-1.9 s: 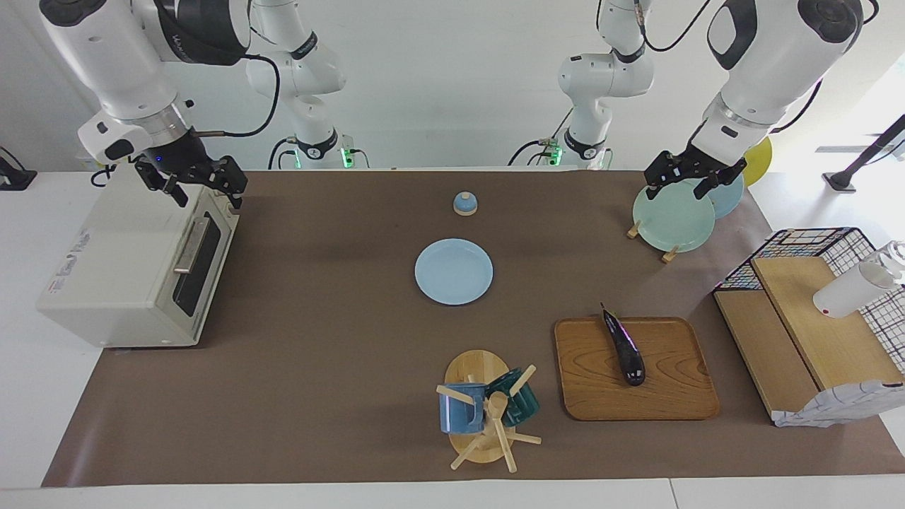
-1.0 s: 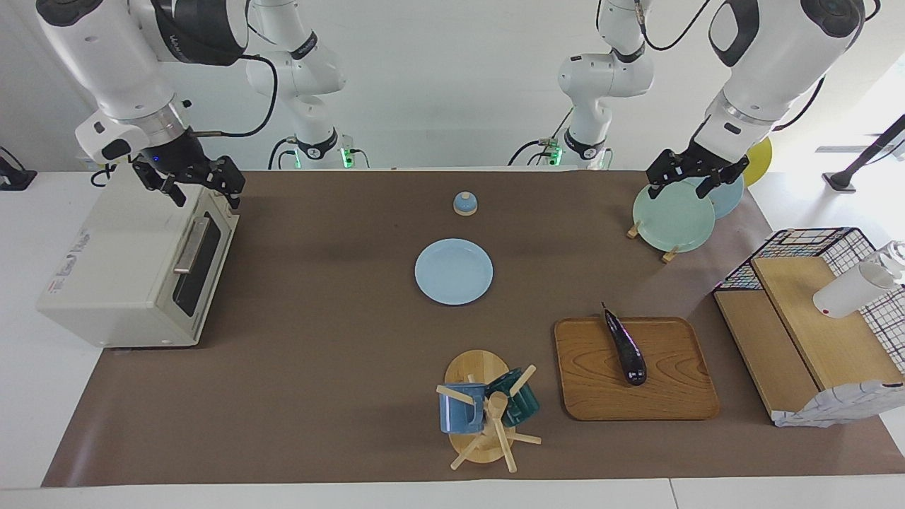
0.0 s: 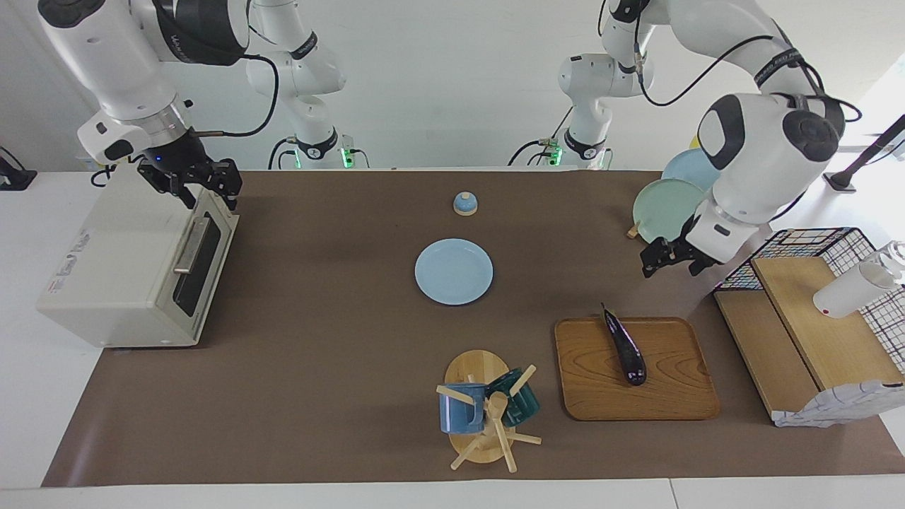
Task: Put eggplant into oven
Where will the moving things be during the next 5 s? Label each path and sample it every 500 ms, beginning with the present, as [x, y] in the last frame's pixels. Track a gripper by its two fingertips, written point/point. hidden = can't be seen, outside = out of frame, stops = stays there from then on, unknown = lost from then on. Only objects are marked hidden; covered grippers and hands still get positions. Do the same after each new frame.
purple eggplant: [625, 348] [625, 348] [625, 348] [625, 348] [626, 346] [627, 339] [576, 292] [520, 256] [471, 243] [461, 249] [459, 255]
oven door with glass window: [202, 264] [202, 264] [202, 264] [202, 264] [202, 264] [203, 265] [219, 269] [234, 274] [244, 281] stops
robot's left gripper: [650, 278]/[693, 275] [620, 346]/[660, 344] [618, 361]/[659, 361] [617, 362]/[657, 363] [619, 363]/[652, 364] [627, 356]/[647, 357] [603, 311]/[623, 311] [511, 269]/[531, 268] [463, 256]/[482, 257] [454, 267]/[473, 269] [451, 272]/[470, 275]
robot's right gripper: [192, 205]/[231, 206] [186, 204]/[187, 204] [146, 201]/[146, 201] [177, 232]/[177, 232] [186, 248]/[186, 248] [191, 251]/[191, 251] [232, 260]/[232, 260] [266, 279]/[266, 278] [282, 291]/[282, 291] [286, 299]/[287, 299] [299, 302]/[300, 302]

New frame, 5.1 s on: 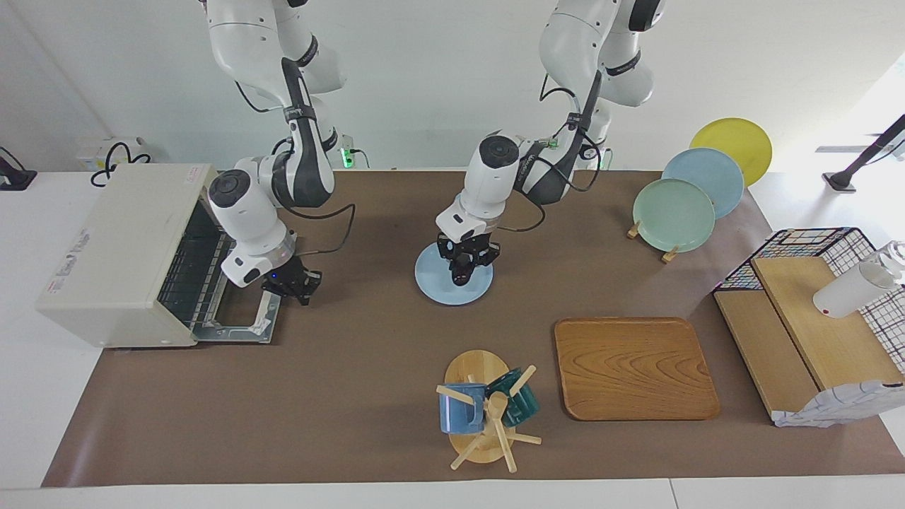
purple eggplant: [458, 256] [465, 262] [457, 264] [460, 264] [461, 264] [461, 264] [461, 264] [465, 264] [430, 268] [316, 274] [242, 267]
light blue plate: [454, 271] [454, 271] [454, 271] [454, 271] [454, 271] [454, 271] [454, 271] [459, 271] [427, 271] [320, 273] [248, 266]
robot's left gripper: [451, 271]/[469, 274] [443, 268]/[478, 274] [477, 269]/[516, 272] [586, 272]/[628, 272] [642, 217]/[687, 217] [636, 204]/[681, 204] [645, 201]/[691, 201] stops
robot's right gripper: [305, 303]/[306, 303] [299, 303]/[314, 302] [286, 299]/[325, 296] [317, 290]/[358, 284] [433, 260]/[475, 258] [478, 271]/[516, 269] [484, 275]/[508, 273] [491, 274]/[496, 273] [467, 270]/[468, 270] [360, 273]/[362, 273] [291, 258]/[292, 258]

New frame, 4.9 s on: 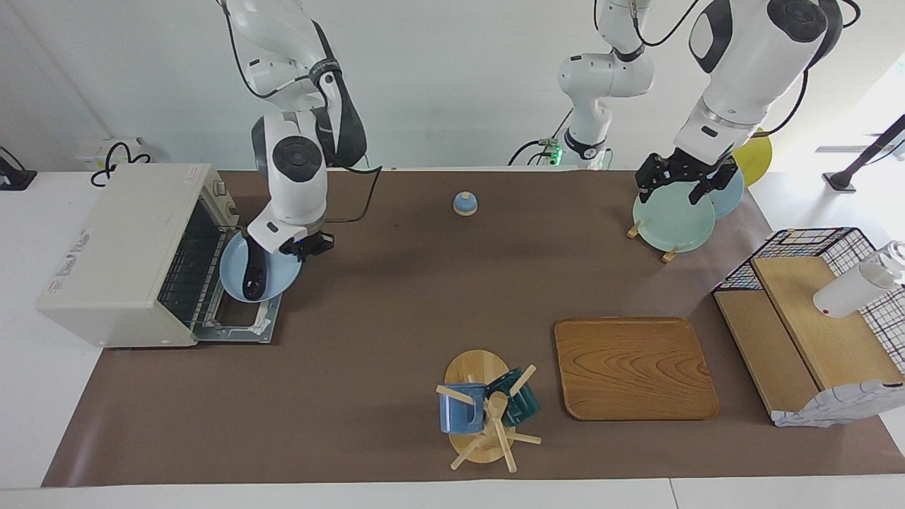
purple eggplant: [254, 266] [199, 270] [191, 271] [192, 271] [194, 270] [192, 269] [192, 269] [192, 269] [192, 269] [191, 268] [175, 266]
light blue plate: [260, 266] [206, 268] [198, 270] [199, 269] [199, 268] [199, 267] [199, 267] [199, 267] [199, 267] [199, 266] [183, 264]
oven door with glass window: [246, 286] [246, 286] [246, 286] [246, 286] [246, 286] [246, 286] [246, 286] [246, 286] [246, 286] [245, 284] [230, 273]
robot's right gripper: [303, 260]/[304, 260] [244, 257]/[246, 257] [238, 262]/[240, 262] [238, 260]/[240, 260] [237, 260]/[246, 259] [258, 258]/[268, 257] [297, 279]/[298, 279] [295, 283]/[295, 283] [295, 284]/[295, 284] [289, 284]/[289, 284] [267, 269]/[268, 269]

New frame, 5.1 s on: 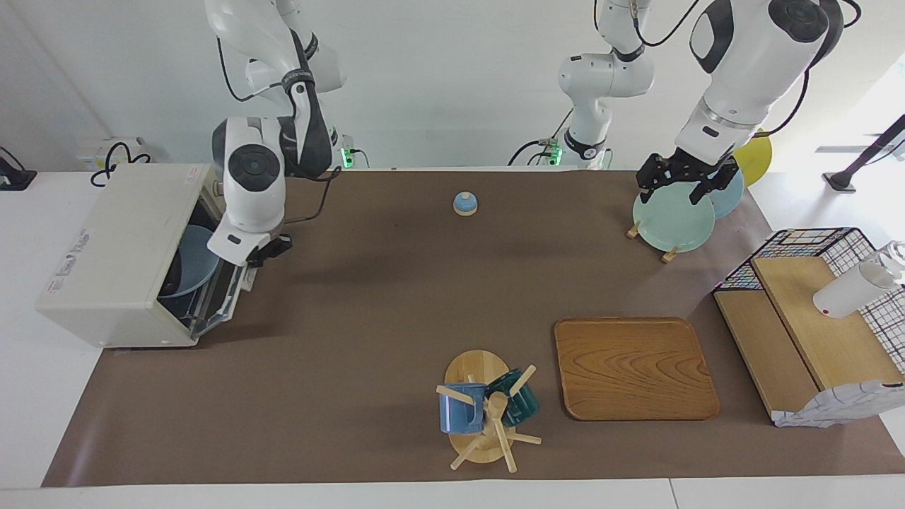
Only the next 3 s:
oven door with glass window: [226, 270] [206, 265] stops
robot's right gripper: [255, 263]/[255, 263] [193, 245]/[193, 244] [196, 239]/[196, 239] [195, 216]/[215, 213] [177, 217]/[227, 210] stops

